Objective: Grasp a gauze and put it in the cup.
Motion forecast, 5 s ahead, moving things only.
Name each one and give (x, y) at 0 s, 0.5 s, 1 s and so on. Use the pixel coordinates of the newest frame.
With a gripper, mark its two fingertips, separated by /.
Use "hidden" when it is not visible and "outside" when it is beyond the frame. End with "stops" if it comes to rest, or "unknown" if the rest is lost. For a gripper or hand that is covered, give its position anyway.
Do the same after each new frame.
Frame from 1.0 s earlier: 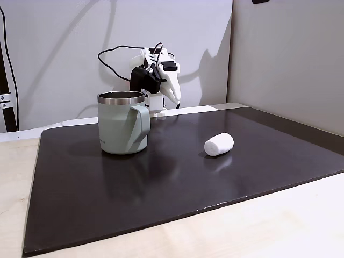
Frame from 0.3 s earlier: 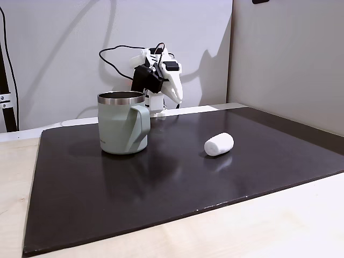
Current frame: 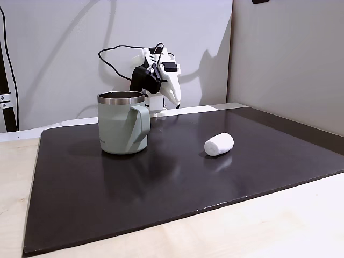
white gauze roll: (219, 145) (219, 145) (219, 145) (219, 145) (219, 145) (214, 143) (214, 121) (217, 86) (153, 48) (106, 62) hidden
white robot gripper: (177, 105)/(179, 103) (185, 88)/(188, 84) (196, 92)/(199, 89) (206, 111)/(215, 111) (210, 132)/(224, 136) (211, 142)/(222, 147) (213, 125)/(223, 129) (215, 90)/(227, 94) (154, 56)/(159, 56) (110, 71)/(112, 70) (117, 81)/(120, 81)

